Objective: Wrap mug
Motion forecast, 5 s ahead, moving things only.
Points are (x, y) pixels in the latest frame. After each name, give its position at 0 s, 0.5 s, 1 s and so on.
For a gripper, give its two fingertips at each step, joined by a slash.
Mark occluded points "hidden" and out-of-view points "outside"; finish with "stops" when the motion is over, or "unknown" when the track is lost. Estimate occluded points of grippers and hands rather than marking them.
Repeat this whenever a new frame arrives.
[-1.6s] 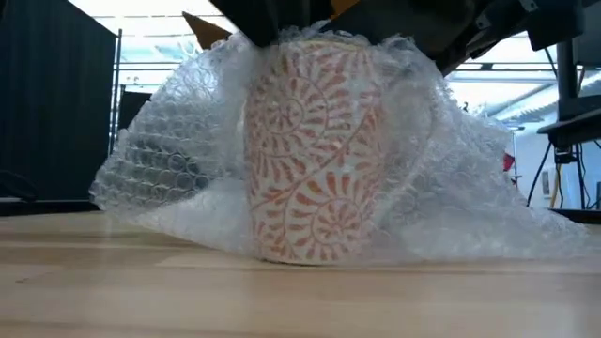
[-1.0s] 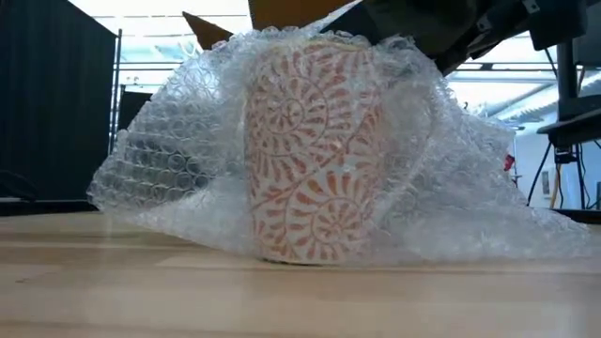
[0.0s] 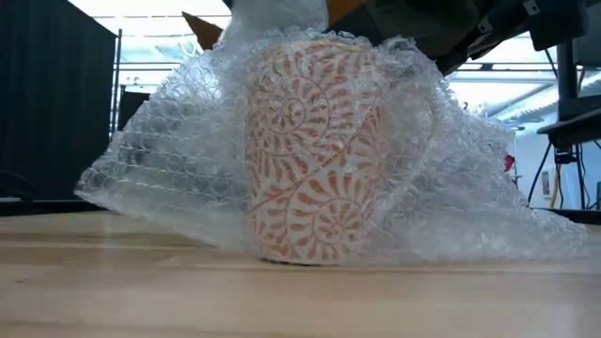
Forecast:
orange and white patterned mug: (325, 150) (332, 151) (337, 152) (344, 152) stops
clear bubble wrap sheet: (326, 153) (329, 153) (333, 152) (340, 149) (339, 149) (357, 139) (359, 144) (361, 149) (363, 152) (369, 155) (387, 148)
left gripper: (246, 23)/(268, 21) (257, 38)/(275, 32) (265, 48)/(281, 40) (269, 54)/(284, 45) (271, 53)/(285, 45) (274, 54)/(287, 45) (276, 37)/(290, 30) (279, 20)/(292, 14) (285, 3)/(305, 0) (316, 85)/(315, 52) (325, 95)/(317, 66)
right gripper: (321, 33)/(344, 45) (338, 36)/(367, 47) (399, 46)/(426, 49) (471, 77)/(464, 49) (488, 120)/(474, 94) (371, 42)/(390, 42) (365, 61)/(380, 55) (359, 79)/(370, 68) (348, 90)/(359, 75) (346, 88)/(357, 73) (349, 66)/(362, 53)

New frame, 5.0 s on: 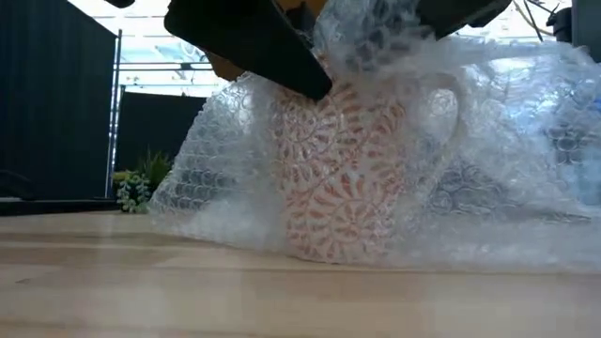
orange and white patterned mug: (347, 155) (347, 155) (348, 156) (349, 156) (345, 155) (338, 157) (333, 156) (334, 156) (332, 157) stops
clear bubble wrap sheet: (387, 148) (383, 154) (379, 159) (376, 164) (378, 152) (372, 158) (352, 158) (351, 158) (354, 163) (373, 152) (375, 150)
left gripper: (325, 95)/(317, 66) (330, 97)/(320, 68) (336, 99)/(322, 71) (341, 101)/(324, 73) (340, 108)/(321, 77) (328, 115)/(312, 83) (285, 71)/(293, 49) outside (322, 76)/(312, 45) (316, 88)/(306, 55) (320, 105)/(304, 70)
right gripper: (349, 66)/(362, 53) (363, 77)/(367, 59) (377, 89)/(372, 66) (391, 100)/(377, 73) (383, 57)/(378, 37) (377, 109)/(383, 83) (383, 144)/(387, 108) (387, 148)/(391, 113) (378, 150)/(385, 114) (366, 97)/(380, 75) (380, 65)/(379, 53)

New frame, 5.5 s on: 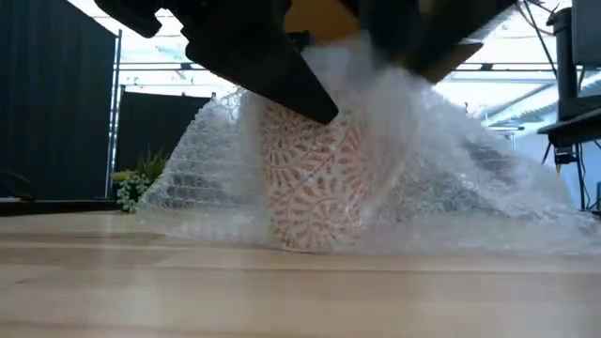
clear bubble wrap sheet: (359, 162) (360, 164) (355, 168) (356, 169) (359, 170) (362, 171) (366, 173) (374, 160) (372, 157) (367, 160) (352, 171)
left gripper: (332, 119)/(306, 84) (325, 122)/(305, 86) (307, 121)/(298, 82) (307, 75)/(289, 52) (303, 65)/(291, 47) (294, 85)/(302, 64) (303, 115)/(300, 77) (312, 119)/(297, 79) (305, 129)/(289, 86) (297, 133)/(288, 89) (297, 109)/(296, 68)
right gripper: (411, 71)/(380, 60) (388, 102)/(376, 73) (370, 125)/(370, 89) (364, 143)/(367, 105) (360, 151)/(365, 111) (357, 152)/(362, 111) (356, 151)/(362, 111) (376, 79)/(368, 51) (360, 48)/(335, 31) (353, 104)/(341, 64) (358, 134)/(347, 82)

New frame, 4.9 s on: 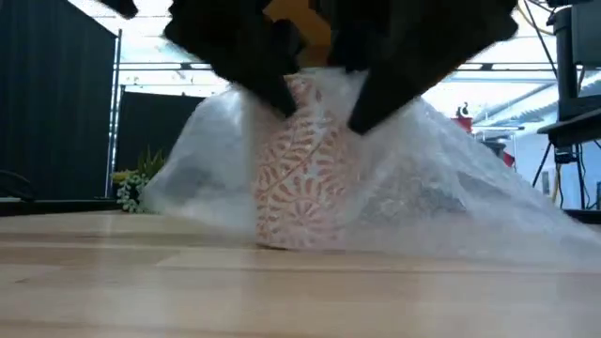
orange and white patterned mug: (313, 161) (316, 161) (313, 163) (309, 164) (302, 165) (294, 165) (293, 166) (290, 166) (286, 166) (298, 153) (333, 119)
clear bubble wrap sheet: (352, 171) (353, 171) (360, 166) (366, 161) (368, 158) (359, 161) (353, 167) (354, 168) (355, 167) (362, 153) (381, 118)
left gripper: (291, 114)/(293, 71) (322, 91)/(310, 56) (320, 111)/(303, 72) (318, 130)/(297, 87) (308, 144)/(289, 97) (296, 146)/(283, 96) (291, 143)/(277, 90) (279, 126)/(270, 77) (263, 79)/(264, 52) (237, 41)/(240, 34) (218, 34)/(217, 26)
right gripper: (355, 131)/(346, 80) (368, 146)/(353, 92) (365, 122)/(348, 80) (361, 98)/(343, 67) (348, 88)/(332, 62) (332, 95)/(319, 67) (337, 88)/(321, 69) (328, 66)/(319, 55) (295, 47)/(303, 36) (306, 49)/(312, 35) (349, 52)/(345, 34)

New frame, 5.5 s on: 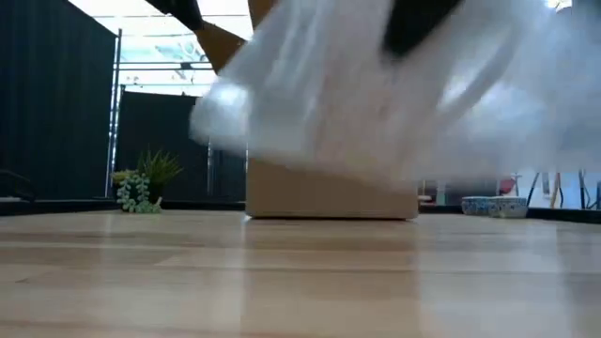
left gripper: (199, 28)/(193, 17) outside outside outside outside outside outside outside outside outside (176, 45)/(144, 42)
right gripper: (393, 56)/(377, 33) outside outside outside outside outside outside outside outside outside (437, 27)/(467, 70)

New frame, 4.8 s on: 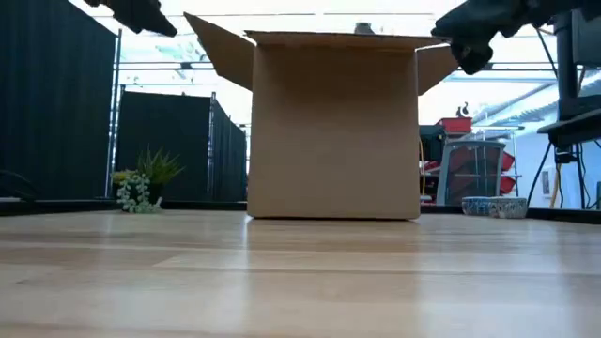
left gripper: (176, 34)/(141, 30) (176, 61)/(148, 61) (180, 88)/(153, 87) (173, 94)/(143, 101) (157, 87)/(122, 109) (143, 84)/(112, 114) (138, 85)/(107, 118) (137, 88)/(106, 120) (138, 88)/(107, 118) (144, 77)/(112, 113) (146, 72)/(116, 114)
right gripper: (432, 32)/(468, 71) (445, 19)/(466, 69) (447, 55)/(472, 99) (448, 81)/(480, 121) (454, 81)/(485, 122) (459, 85)/(492, 130) (465, 87)/(501, 134) (471, 80)/(506, 128) stops

